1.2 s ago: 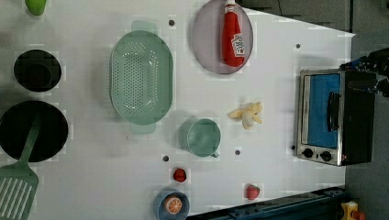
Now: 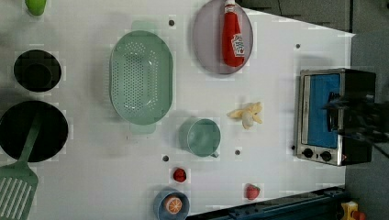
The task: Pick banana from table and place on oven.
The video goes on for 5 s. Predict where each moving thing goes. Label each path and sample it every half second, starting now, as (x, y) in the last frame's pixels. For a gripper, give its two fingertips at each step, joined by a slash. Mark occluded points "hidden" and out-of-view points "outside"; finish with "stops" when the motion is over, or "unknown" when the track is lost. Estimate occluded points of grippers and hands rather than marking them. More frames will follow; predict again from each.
peeled toy banana: (247, 114) (247, 114) (248, 115) (248, 116) (251, 116) (273, 118) (295, 120) (341, 115) (374, 115) (370, 129) (370, 125)
black robot gripper: (321, 107)/(338, 132) (271, 110)/(288, 130) (261, 111)/(275, 128) (252, 112)/(263, 125) (248, 113)/(256, 123) (272, 114)/(280, 123) (296, 116)/(303, 123) outside outside (372, 124)/(378, 131) (379, 119)/(387, 133)

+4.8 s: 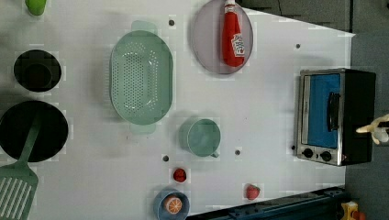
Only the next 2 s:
peeled toy banana: (377, 129) (359, 119) stops
black robot gripper: (378, 125)/(385, 131) (379, 109)/(387, 136) (378, 106)/(387, 135) (379, 113)/(387, 140) (384, 119)/(387, 145)

